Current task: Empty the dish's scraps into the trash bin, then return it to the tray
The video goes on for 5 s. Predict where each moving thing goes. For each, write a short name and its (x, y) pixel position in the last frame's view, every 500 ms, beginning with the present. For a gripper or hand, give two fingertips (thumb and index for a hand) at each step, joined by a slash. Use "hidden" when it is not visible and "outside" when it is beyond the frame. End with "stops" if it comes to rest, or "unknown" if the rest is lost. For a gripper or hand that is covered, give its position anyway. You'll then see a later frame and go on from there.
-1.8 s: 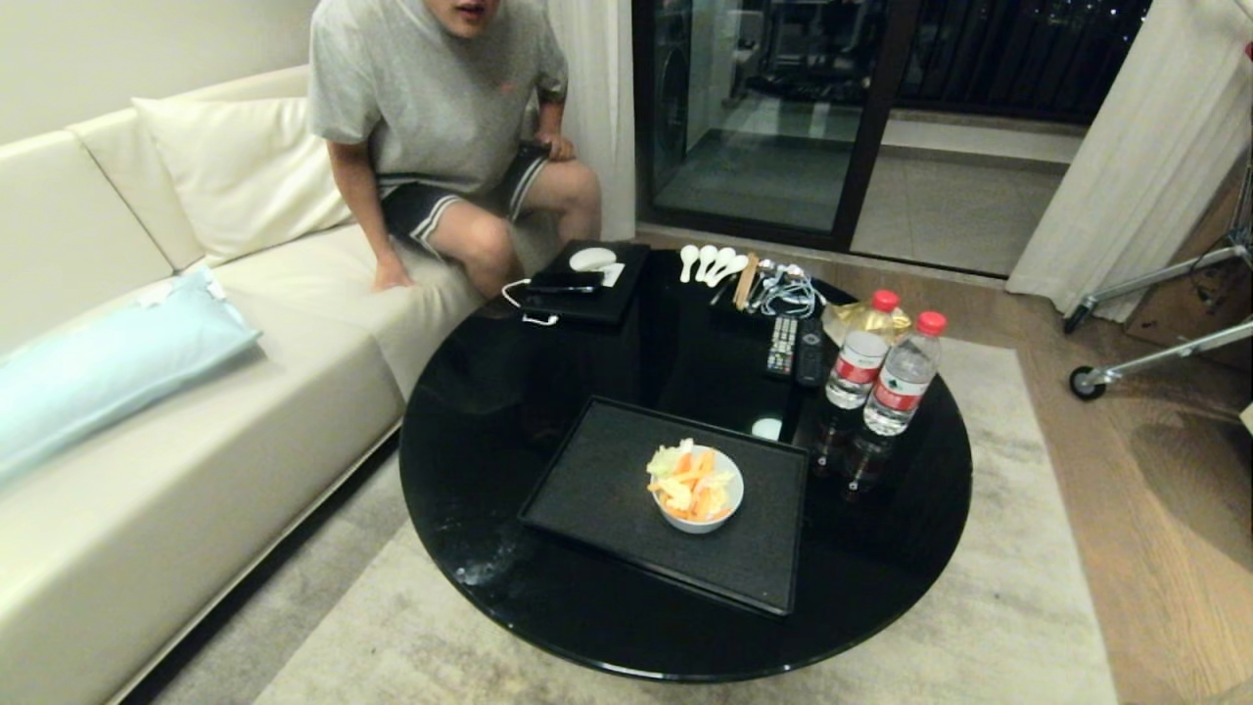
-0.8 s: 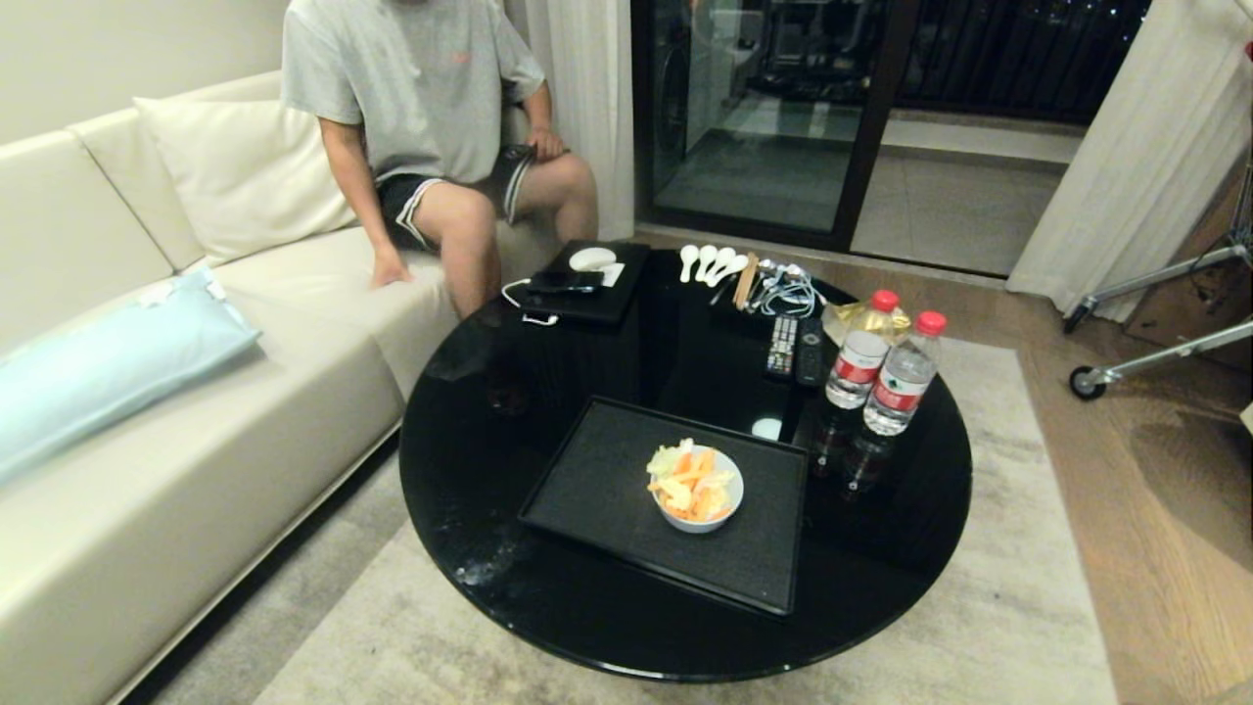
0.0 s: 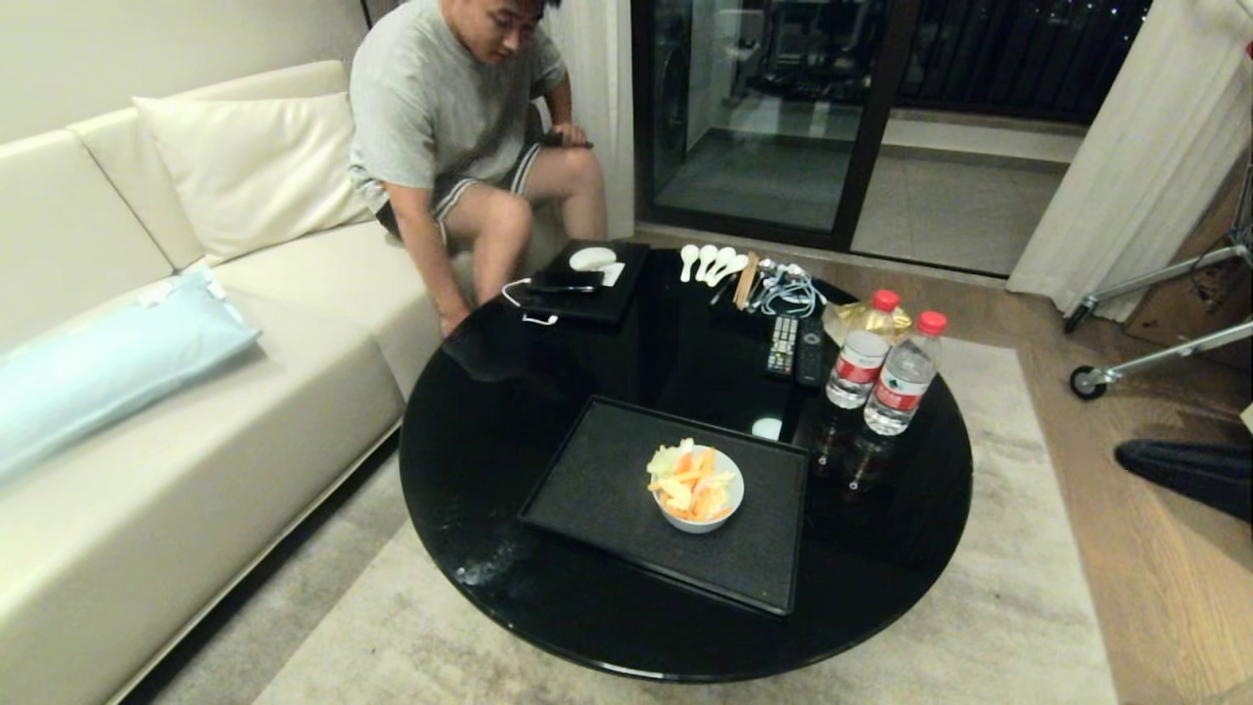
human hand on the left: (470, 325)/(456, 345) (489, 328)/(478, 348) (502, 322)/(493, 344) (490, 331)/(481, 352) (478, 335)/(468, 354) (474, 329)/(465, 348) (473, 312)/(460, 332) (498, 227)/(498, 258) (524, 240)/(522, 266) (530, 258)/(523, 280) (531, 257)/(523, 278)
human hand on the right: (552, 133)/(568, 145) (555, 133)/(572, 145) (557, 136)/(572, 147) (556, 136)/(572, 148) (553, 136)/(570, 148) (553, 137)/(572, 150) (548, 138)/(566, 152) (515, 171)/(517, 193) (588, 195)/(592, 218) (611, 226)/(620, 246) (612, 241)/(620, 260)
robot's right gripper: (1110, 449)/(1111, 447) (895, 440)/(896, 438) (792, 475)/(800, 475) (711, 493)/(772, 498) (696, 502)/(774, 505) (709, 493)/(789, 496) (719, 493)/(797, 496) (729, 489)/(805, 493) (737, 491)/(811, 496) (723, 493)/(797, 496) (712, 493)/(785, 495)

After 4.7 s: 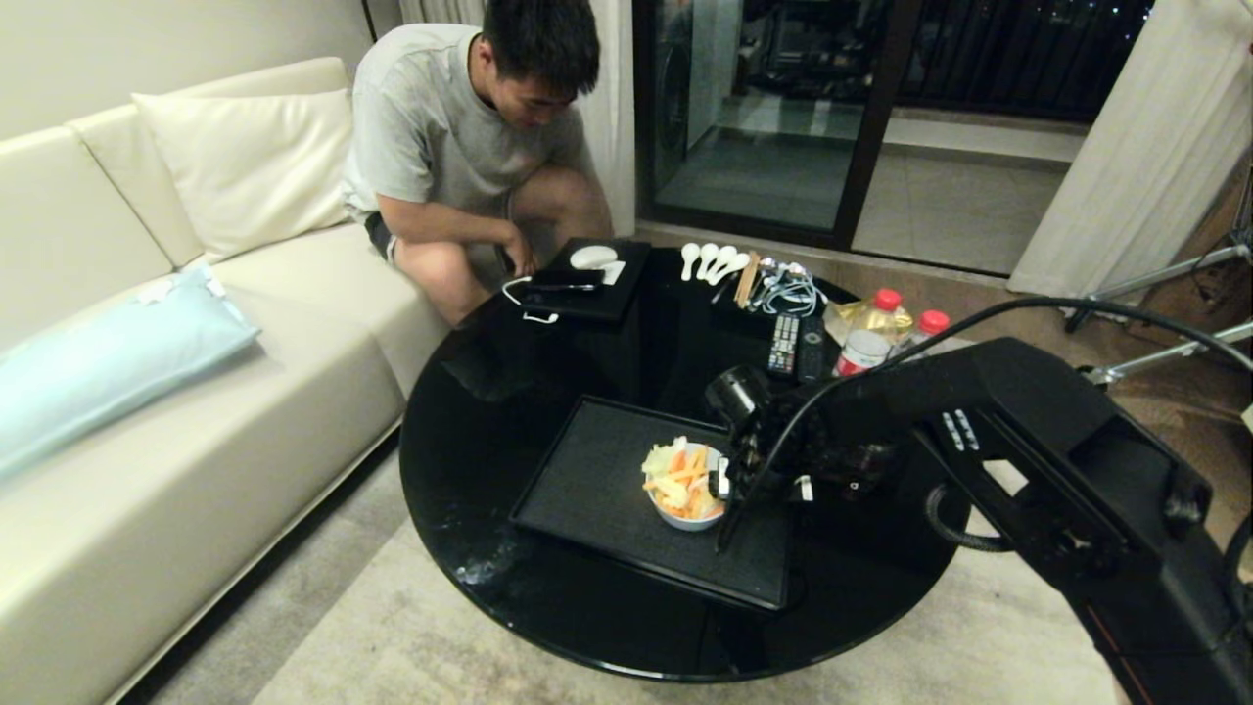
white bowl of food scraps: (689, 486) (689, 486) (689, 486) (690, 486) (697, 488) (703, 490) (703, 490) (703, 489) (700, 482) (701, 462) (745, 456)
human hand on the left: (531, 257)/(523, 278) (530, 258)/(522, 279) (525, 264)/(520, 284) (521, 269)/(517, 289) (521, 273)/(516, 294) (524, 274)/(518, 293) (545, 232)/(532, 252) (560, 170)/(542, 192) outside outside outside
human hand on the right: (605, 239)/(615, 259) (609, 241)/(617, 260) (592, 239)/(597, 260) (564, 239)/(563, 263) (543, 241)/(537, 266) (545, 242)/(537, 267) (553, 220)/(539, 240) (537, 161)/(522, 176) (628, 82)/(628, 114) (636, 14)/(636, 40) (770, 34)/(768, 62)
robot's right gripper: (717, 493)/(791, 496) (710, 493)/(784, 496) (709, 496)/(782, 498) (719, 499)/(769, 500) (743, 500)/(745, 500) (745, 499)/(747, 499) (745, 495)/(748, 495) (743, 497)/(746, 497) (740, 493)/(743, 493) (740, 475)/(743, 476) (763, 451)/(766, 452)

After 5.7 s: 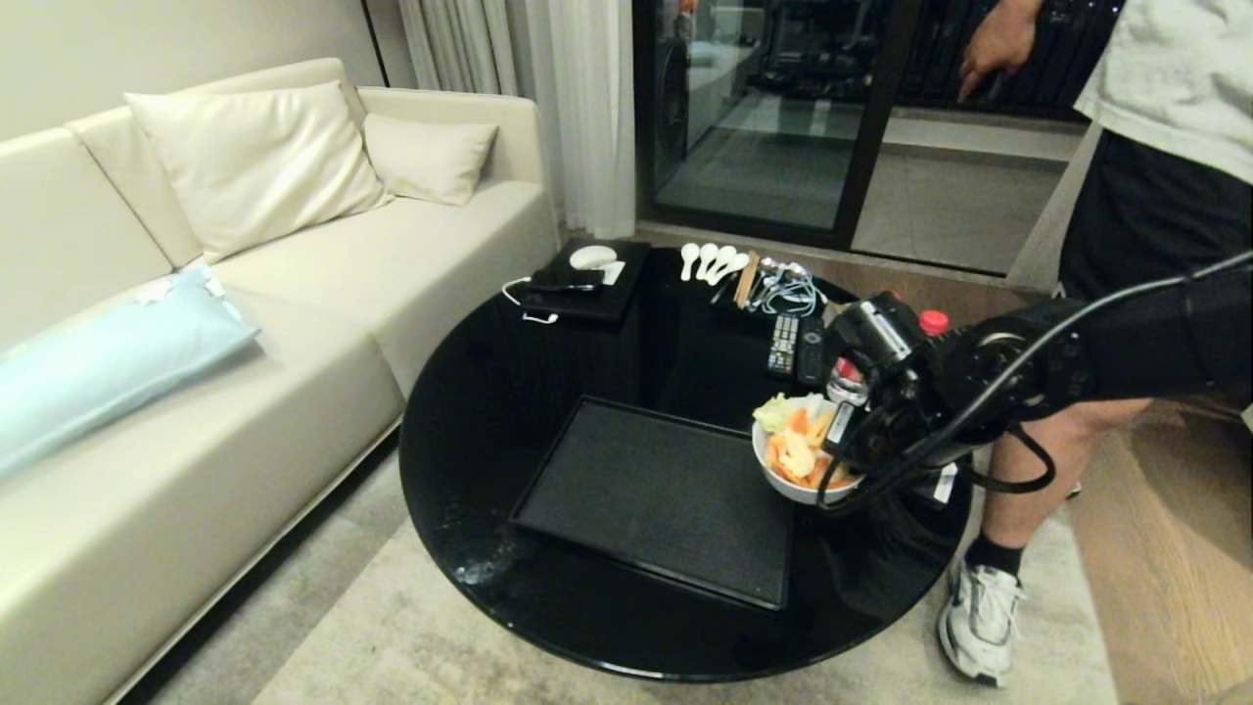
white bowl of food scraps: (809, 450) (861, 466) (907, 497) (958, 552) (1002, 584) (1028, 612) (1038, 619) stops
black rectangular tray: (664, 499) (664, 499) (664, 499) (664, 499) (664, 499) (664, 499) (664, 499) (664, 499) (662, 491) (660, 470) (659, 450)
human hand on the right: (963, 69)/(959, 100) (1224, 223)/(1228, 260) outside outside outside outside outside outside outside outside outside
robot's right gripper: (855, 470)/(859, 472) (909, 491)/(913, 493) (957, 518)/(961, 520) (1010, 580)/(1015, 583) (1051, 611)/(1056, 613) (1081, 641)/(1087, 644) (1091, 649)/(1097, 652) (1106, 667)/(1112, 670) (1088, 663)/(1094, 666) stops

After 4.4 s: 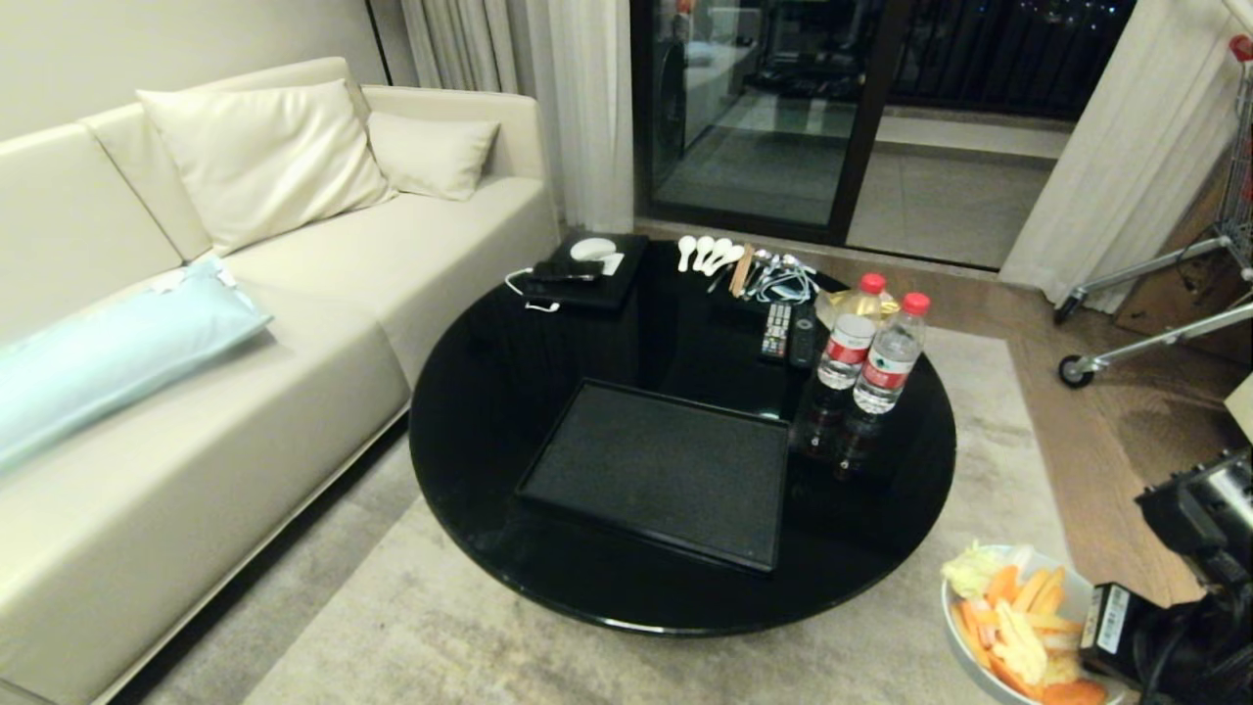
white bowl of food scraps: (1036, 634) (1038, 629) (1041, 625) (1048, 629) (1043, 628) (1040, 622) (1043, 619) (1047, 624) (1042, 620) (1025, 586) (1017, 575)
black rectangular tray: (660, 474) (659, 454) (658, 437) (648, 437) (583, 444) (415, 484) (222, 579) (72, 647) (26, 663) stops
robot's right gripper: (1085, 663)/(1090, 666) (1085, 657)/(1090, 660) (1089, 655)/(1094, 658) (1096, 663)/(1102, 666) (1089, 662)/(1094, 666) (1084, 654)/(1089, 657) (1087, 654)/(1092, 657) (1093, 658)/(1098, 662) (1090, 652)/(1095, 656) (1072, 619)/(1077, 622) (1063, 609)/(1068, 612)

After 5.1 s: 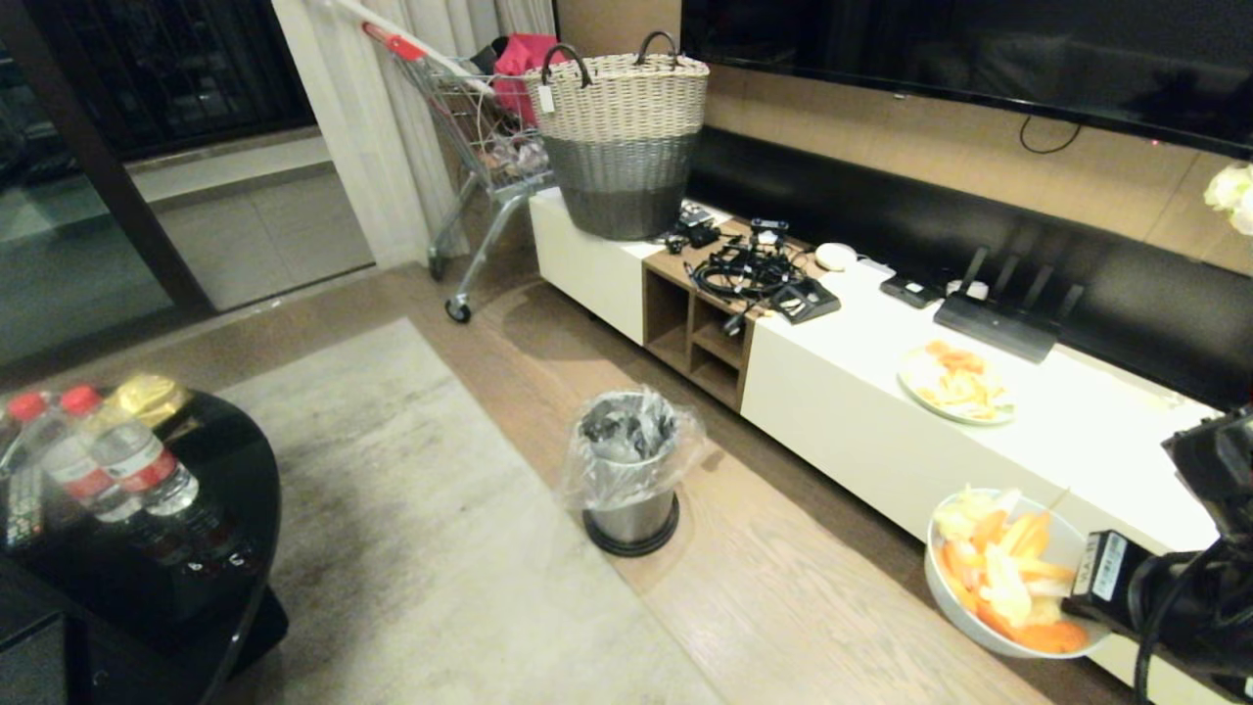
white bowl of food scraps: (1016, 574) (996, 556) (981, 544) (981, 548) (956, 530) (933, 527) (891, 484) (854, 455) (828, 442) (821, 439) (811, 422)
robot's right gripper: (1061, 604)/(1066, 607) (1038, 573)/(1043, 576) (1025, 570)/(1029, 573) (1026, 571)/(1031, 574) (1001, 555)/(1005, 557) (980, 546)/(985, 548) (930, 502)/(934, 503) (893, 476)/(897, 478) (867, 460)/(870, 462) (863, 460)/(867, 462) (852, 439)/(855, 440)

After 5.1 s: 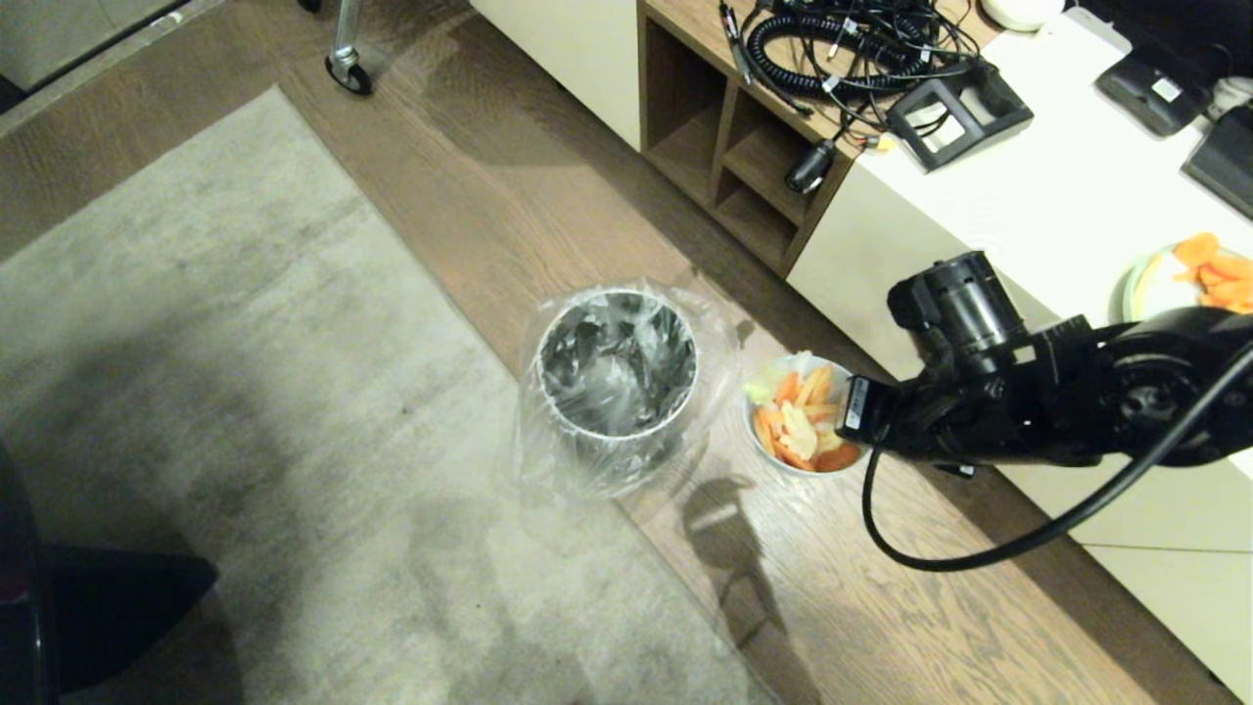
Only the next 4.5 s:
white bowl of food scraps: (807, 415) (763, 384) (713, 337) (689, 309) (670, 285) (656, 262) (646, 246) (631, 248) (618, 241) (609, 251)
robot's right gripper: (848, 432)/(852, 433) (805, 398)/(809, 398) (756, 347)/(759, 348) (732, 313)/(735, 313) (709, 279)/(713, 279) (695, 245)/(698, 245) (688, 232)/(692, 231) (676, 224)/(680, 224) (665, 224)/(668, 224) (659, 228)/(662, 228)

